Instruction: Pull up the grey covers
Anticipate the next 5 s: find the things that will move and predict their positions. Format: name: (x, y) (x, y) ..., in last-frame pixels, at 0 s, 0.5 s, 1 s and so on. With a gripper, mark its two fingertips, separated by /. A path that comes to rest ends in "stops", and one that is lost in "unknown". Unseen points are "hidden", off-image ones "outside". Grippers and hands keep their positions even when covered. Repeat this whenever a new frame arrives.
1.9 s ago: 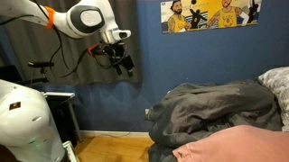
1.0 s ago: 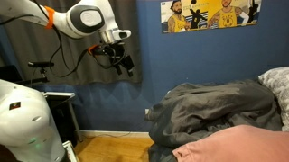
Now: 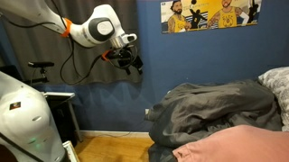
gripper: (142, 73)/(131, 74) (156, 78)/(146, 80) (159, 82)/(149, 83) (162, 84)/(152, 85) (164, 89)/(157, 89) (166, 91)/(161, 91) (167, 92)/(162, 91) (168, 93)/(163, 93) (167, 96)/(165, 95) (170, 98)/(169, 97) (170, 97)/(170, 97)

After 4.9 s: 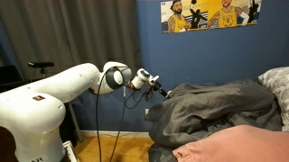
grey covers: (212, 112) (211, 111) (211, 111) (210, 110) (208, 108) (207, 107) (206, 106) (206, 105) (206, 105) (209, 109) (211, 112)
gripper: (170, 98)/(170, 98) (165, 88)/(165, 88) (164, 87)/(164, 87) (158, 81)/(158, 81) (157, 70)/(157, 70) (158, 67)/(157, 67) (158, 69)/(157, 69) (157, 63)/(157, 63) (159, 58)/(159, 58) (156, 63)/(156, 62) (147, 75)/(147, 70)

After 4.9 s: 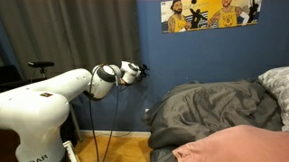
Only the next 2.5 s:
gripper: (148, 74)/(149, 69) (142, 78)/(141, 71) (149, 62)/(145, 56) (146, 46)/(139, 43) (136, 36)/(127, 35) (133, 37)/(124, 36)

